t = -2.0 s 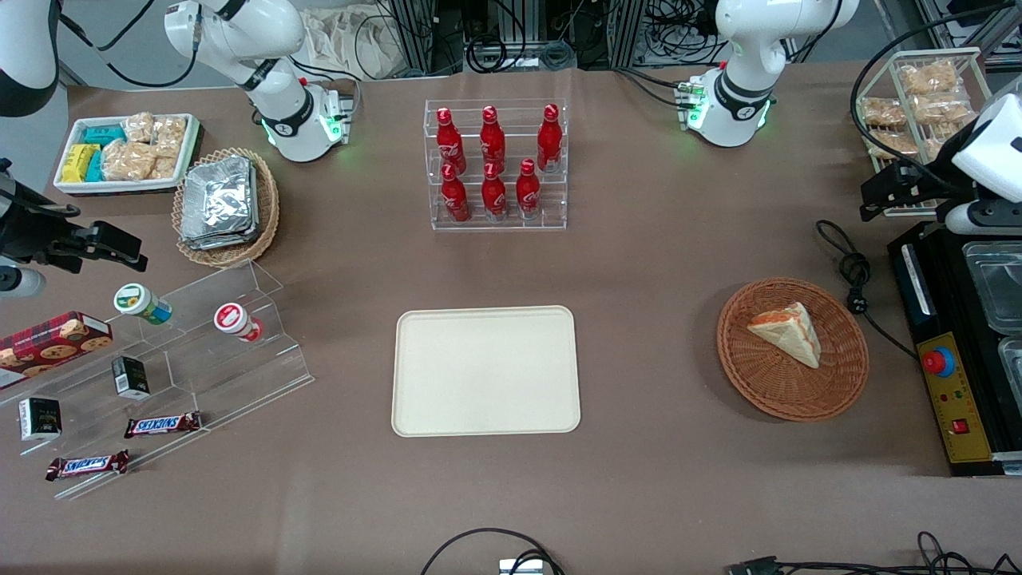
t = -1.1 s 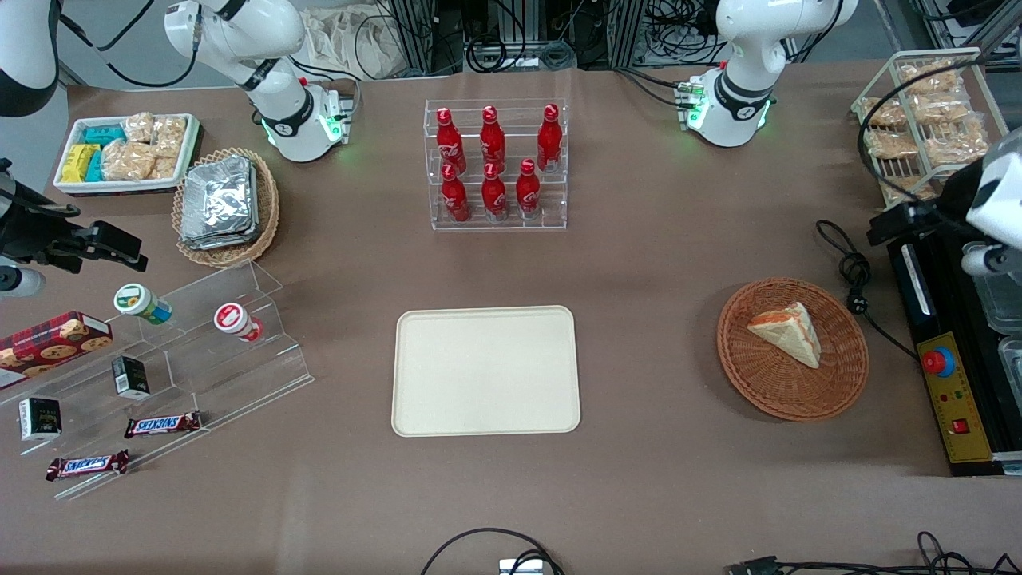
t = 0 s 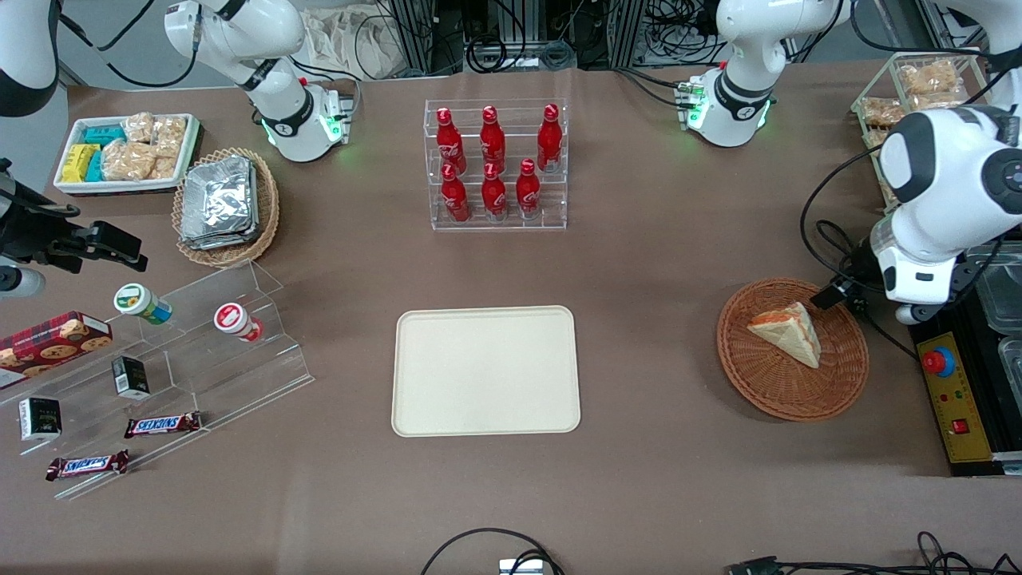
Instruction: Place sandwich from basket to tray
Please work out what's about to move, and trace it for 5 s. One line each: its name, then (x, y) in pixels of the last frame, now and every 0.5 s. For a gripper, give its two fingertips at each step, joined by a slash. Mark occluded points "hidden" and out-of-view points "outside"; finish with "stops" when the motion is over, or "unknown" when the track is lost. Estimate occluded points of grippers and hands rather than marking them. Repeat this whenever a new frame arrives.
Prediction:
triangular sandwich: (789, 331) (789, 331) (789, 331) (789, 331) (789, 331) (789, 331) (787, 334) (781, 339) (760, 345) (726, 351) (656, 359)
gripper: (817, 301)/(850, 272) (806, 312)/(833, 280) (796, 328)/(818, 295) (790, 338)/(809, 304) (779, 342)/(797, 309) (782, 334)/(792, 319) (771, 332)/(776, 325) (779, 326)/(787, 321) (752, 330)/(761, 328) (724, 333)/(734, 332) (650, 331)/(660, 331)

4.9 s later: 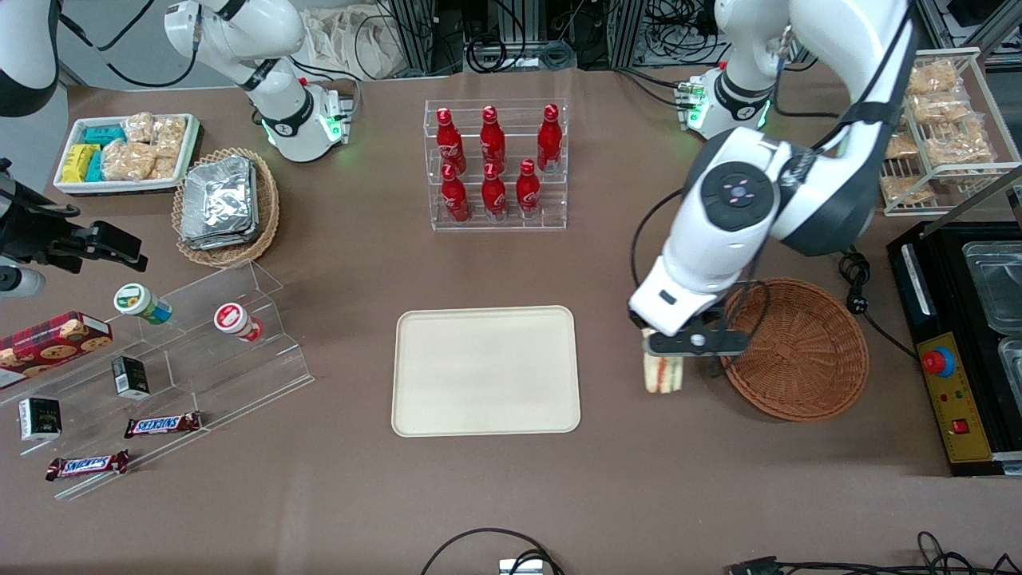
triangular sandwich: (663, 358) (601, 365) (575, 369) (551, 372) (538, 372) stops
gripper: (657, 331)/(668, 331) (599, 340)/(609, 341) (559, 347)/(568, 347) (543, 358)/(552, 358) (537, 360)/(545, 360) (533, 357)/(544, 357) (525, 354)/(549, 355) (515, 363)/(558, 359) (536, 378)/(584, 367) (618, 385)/(668, 361) (708, 371)/(761, 342)

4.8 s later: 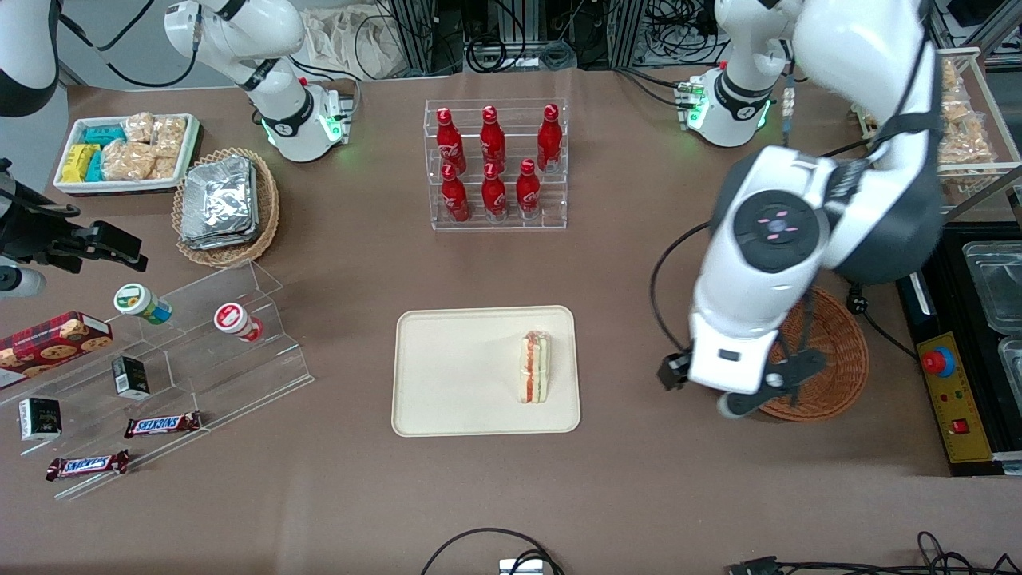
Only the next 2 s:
gripper: (680, 382)/(732, 353) (733, 361)/(788, 333) (785, 330)/(846, 309) (863, 264)/(933, 256) (876, 225)/(947, 220)

